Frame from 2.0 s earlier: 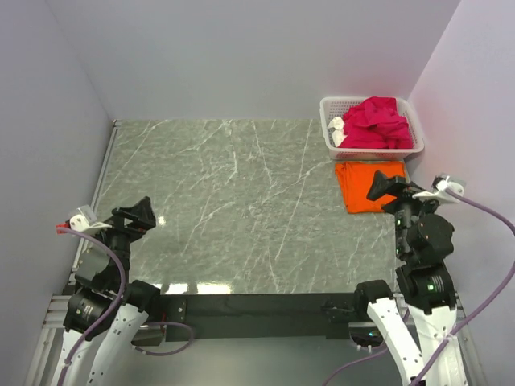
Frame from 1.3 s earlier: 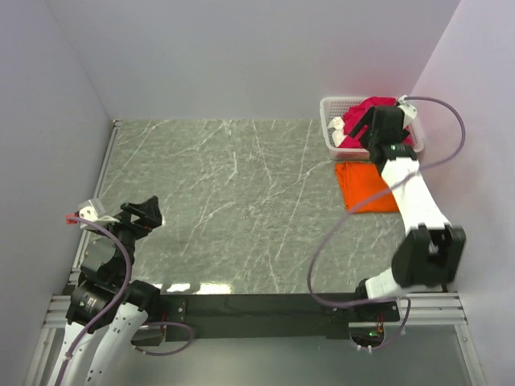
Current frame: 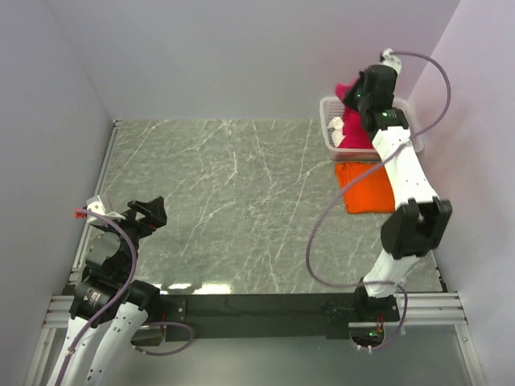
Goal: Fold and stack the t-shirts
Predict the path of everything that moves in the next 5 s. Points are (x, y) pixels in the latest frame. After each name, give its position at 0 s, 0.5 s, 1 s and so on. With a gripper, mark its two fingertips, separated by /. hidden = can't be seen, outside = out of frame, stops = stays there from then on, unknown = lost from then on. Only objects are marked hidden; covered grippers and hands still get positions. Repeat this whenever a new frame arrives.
red t-shirt: (365, 116) (279, 133) (267, 195) (302, 205) (305, 207) (295, 208) (277, 210) (270, 211) stops
robot's left gripper: (136, 207)/(160, 196) (135, 207)/(160, 197) (146, 205)/(171, 197) (186, 214)/(209, 208) (238, 213)/(256, 209) (246, 217)/(246, 217) (202, 204)/(206, 203) (193, 193)/(219, 187) (158, 212)/(176, 199) (164, 197)/(178, 192) (169, 199)/(182, 196)
robot's right gripper: (346, 93)/(346, 93) (273, 63)/(273, 63) (303, 151)/(303, 151) (333, 163)/(333, 163) (328, 170)/(328, 170) (327, 171)/(327, 171) (327, 167)/(327, 167) (321, 168)/(337, 175) (314, 185)/(329, 189) (311, 183)/(325, 187) (310, 182)/(324, 186)

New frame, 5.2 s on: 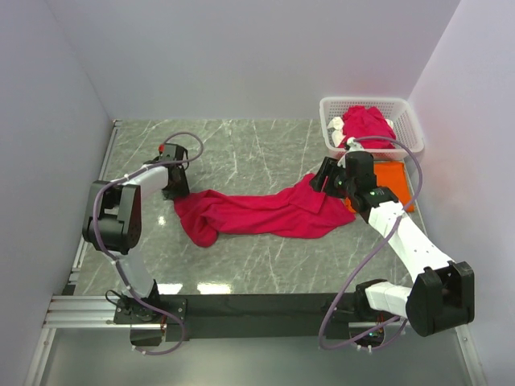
red t-shirt: (266, 211) (263, 213) (259, 214) (256, 215) (254, 216) (254, 216) (254, 216) (254, 216) (254, 216) (252, 216) (247, 216)
robot's left gripper: (174, 199)/(183, 197) (172, 203)/(172, 203) (166, 201)/(166, 201) (165, 201)/(165, 201) (164, 201)/(164, 201) (164, 201)/(164, 201) (164, 201)/(164, 201) (164, 201)/(164, 201) (164, 201)/(164, 201) (164, 201)/(164, 201) (160, 199)/(160, 199)
robot's right gripper: (310, 182)/(324, 186) (316, 182)/(327, 185) (319, 184)/(329, 188) (315, 190)/(315, 190) (283, 229)/(290, 229) (321, 195)/(328, 198) (316, 225)/(323, 228) (313, 203)/(321, 208) (294, 198)/(305, 203) (309, 201)/(309, 201) (309, 188)/(309, 188)

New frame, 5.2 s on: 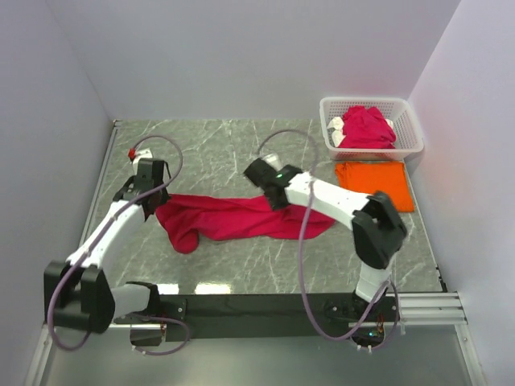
red t-shirt: (245, 216) (247, 216) (247, 216) (247, 216) (247, 216) (247, 216) (247, 216) (247, 216) (247, 216) (236, 195) (249, 149)
robot's left gripper: (159, 197)/(159, 197) (162, 204)/(162, 204) (162, 204)/(162, 204) (162, 204)/(162, 204) (162, 204)/(162, 204) (162, 204)/(162, 204) (162, 204)/(162, 204) (162, 204)/(162, 204) (162, 204)/(162, 204) (145, 177)/(145, 177) (97, 96)/(97, 96)
robot's right gripper: (281, 204)/(288, 202) (280, 197)/(289, 197) (273, 207)/(281, 211) (277, 205)/(284, 211) (275, 202)/(281, 209) (273, 200)/(279, 207) (271, 202)/(276, 209) (275, 200)/(280, 207) (279, 204)/(279, 204) (324, 155)/(324, 155) (377, 90)/(377, 90)

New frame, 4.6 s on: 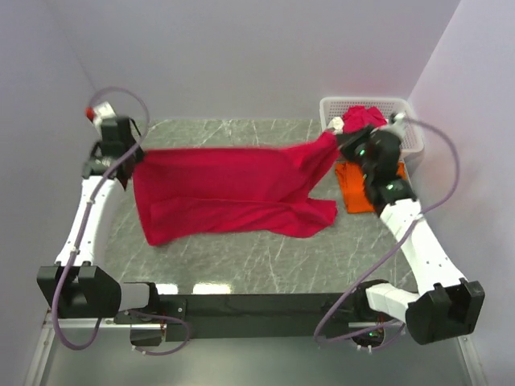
red t-shirt: (233, 189) (253, 139) (238, 178) (243, 191) (239, 202) (236, 200) (237, 204) (237, 210) (237, 216) stops
robot's left gripper: (134, 154)/(134, 154) (87, 96)/(87, 96) (30, 141)/(30, 141) (83, 111)/(83, 111) (127, 156)/(127, 156) (130, 150)/(130, 150) (132, 156)/(132, 156) (135, 167)/(135, 167) (136, 178)/(136, 178) (136, 178)/(136, 178) (138, 188)/(138, 188)
robot's right gripper: (339, 135)/(339, 135) (383, 88)/(383, 88) (439, 125)/(439, 125) (403, 81)/(403, 81) (318, 120)/(318, 120) (314, 112)/(314, 112) (312, 123)/(312, 123) (316, 137)/(316, 137) (317, 148)/(317, 148) (318, 169)/(318, 169) (315, 183)/(315, 183)

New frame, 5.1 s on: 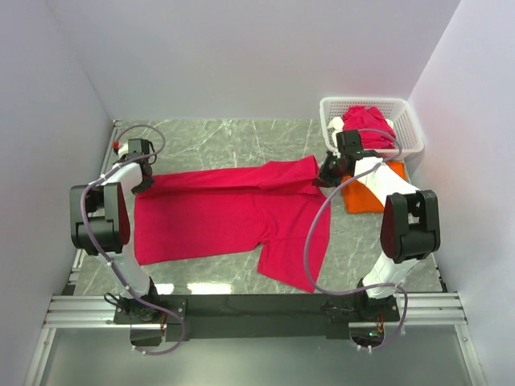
red t-shirt: (238, 219) (238, 219) (238, 219) (238, 219) (238, 219) (238, 219) (238, 219) (239, 221) (242, 234) stops
robot's left gripper: (139, 190)/(139, 190) (134, 200)/(144, 193) (124, 194)/(139, 182) (131, 190)/(141, 183) (133, 191)/(142, 185) (124, 195)/(137, 186) (143, 209)/(156, 200) (148, 229)/(158, 219) (143, 242)/(152, 229) (127, 212)/(139, 200) (134, 193)/(145, 184)
robot's right gripper: (314, 184)/(314, 184) (314, 188)/(321, 192) (314, 162)/(324, 166) (310, 159)/(320, 162) (307, 161)/(314, 164) (303, 167)/(312, 169) (291, 183)/(302, 185) (291, 208)/(303, 210) (301, 225)/(312, 227) (319, 189)/(328, 194) (319, 184)/(327, 189)

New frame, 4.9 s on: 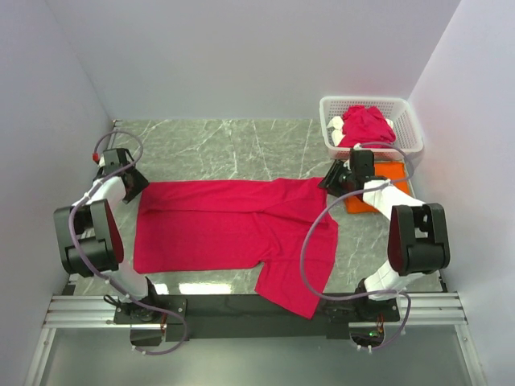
robot's left gripper: (134, 196)/(144, 187) (139, 191)/(149, 184) (144, 189)/(151, 184) (146, 187)/(146, 187) (140, 186)/(147, 182) (143, 190)/(150, 186) (146, 188)/(147, 187) (145, 190)/(148, 188) (143, 188)/(143, 188) (139, 184)/(139, 184) (131, 204)/(139, 197)
robot's right gripper: (319, 186)/(327, 190) (318, 182)/(326, 187) (317, 182)/(325, 186) (320, 183)/(320, 183) (327, 181)/(327, 181) stops

